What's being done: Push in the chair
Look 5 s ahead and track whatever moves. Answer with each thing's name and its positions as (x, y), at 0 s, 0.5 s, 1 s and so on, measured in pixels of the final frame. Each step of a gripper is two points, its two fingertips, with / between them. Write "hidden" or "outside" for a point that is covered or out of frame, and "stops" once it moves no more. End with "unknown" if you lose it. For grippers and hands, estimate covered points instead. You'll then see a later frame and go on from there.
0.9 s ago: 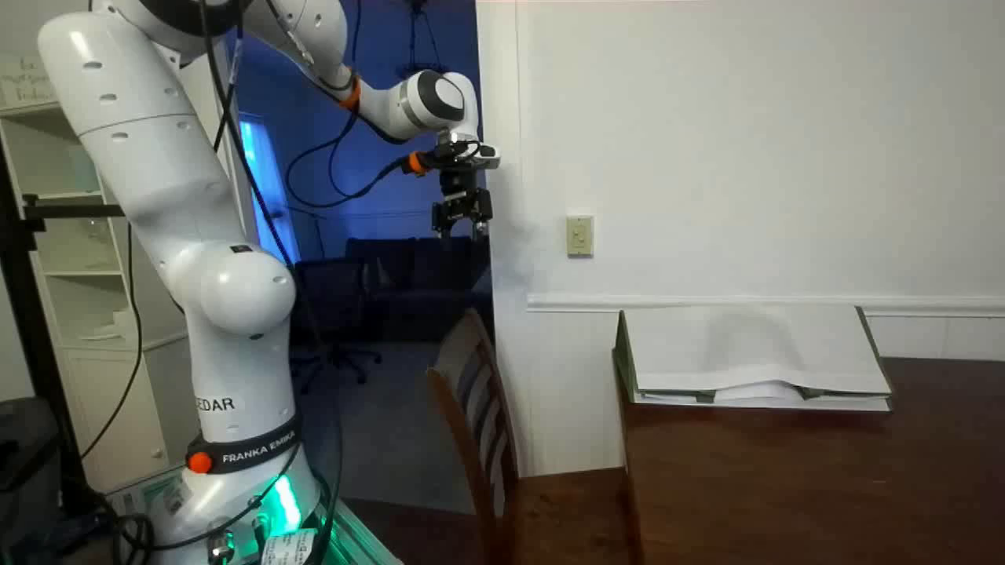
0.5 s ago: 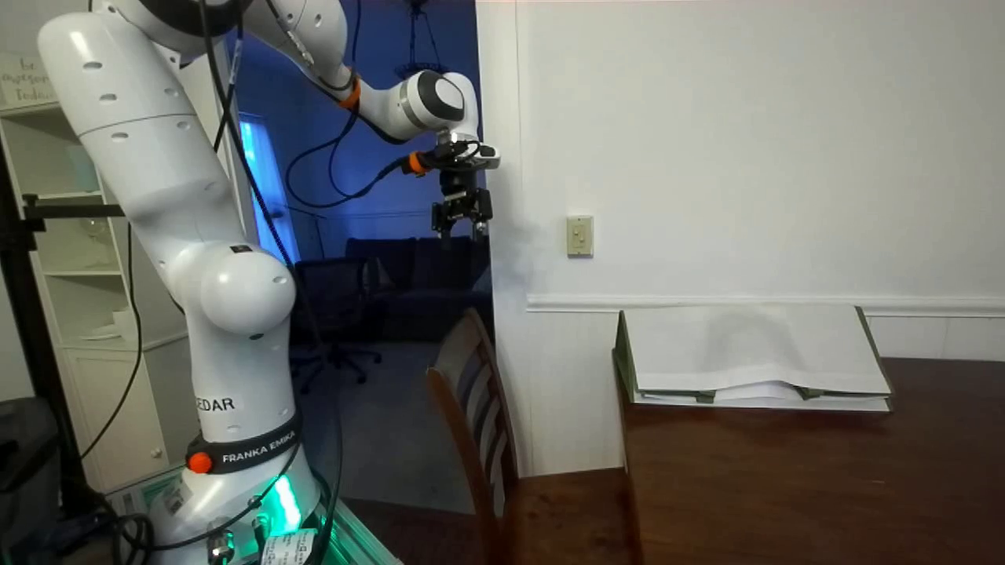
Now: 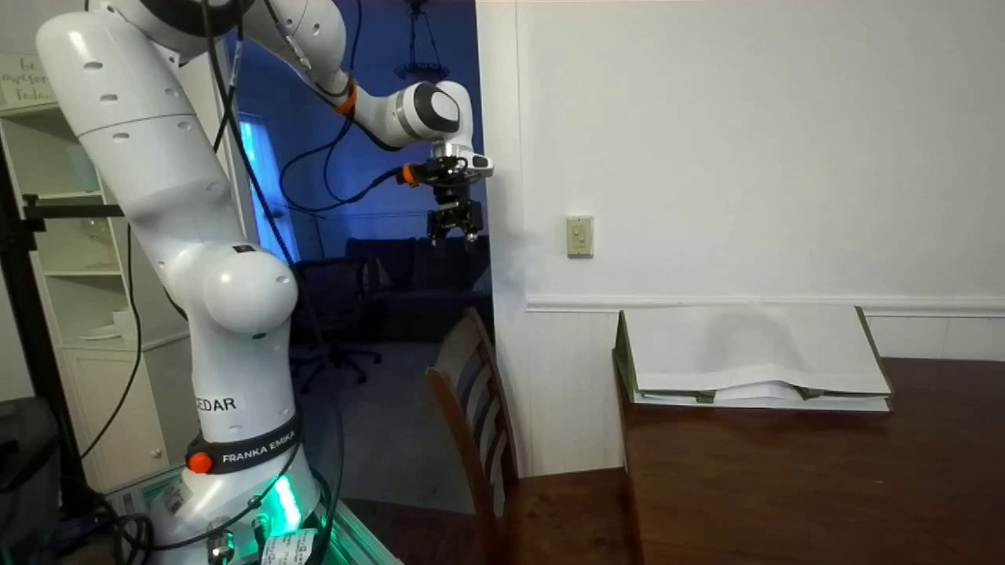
wooden chair: (528, 471) (528, 471) (528, 471) (528, 471) (528, 471) (528, 471) (528, 471) (529, 471) (533, 471) (547, 471) (572, 473)
gripper: (470, 252)/(444, 256) (403, 291)/(394, 289) (364, 329)/(371, 322) (361, 330)/(371, 322) (386, 337)/(397, 326) (410, 347)/(415, 341) (435, 349)/(436, 348) (447, 356)/(448, 355) (451, 356)/(452, 355) (464, 354)/(465, 353) (485, 351)/(486, 350)

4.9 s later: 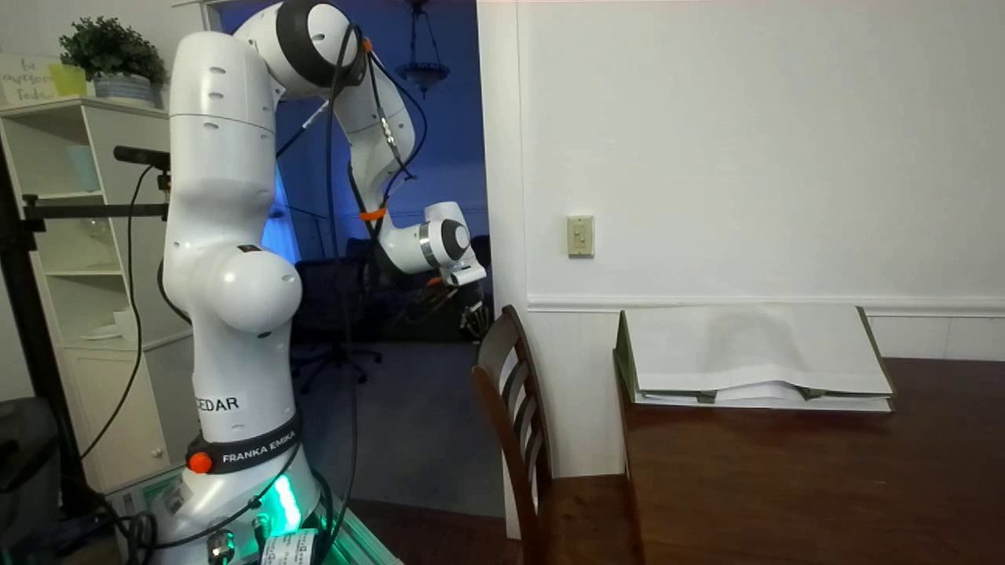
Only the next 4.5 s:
wooden chair: (568, 472) (592, 474) (608, 474) (623, 474) (636, 473) (649, 472) stops
gripper: (483, 351)/(484, 350) (502, 352)/(504, 351) (523, 351)/(524, 350) (533, 349)/(534, 348) (553, 345)/(553, 344) (564, 342)/(565, 341) (569, 339)/(570, 338) (568, 340)/(568, 339) (535, 331)/(536, 329) (519, 299)/(515, 292)

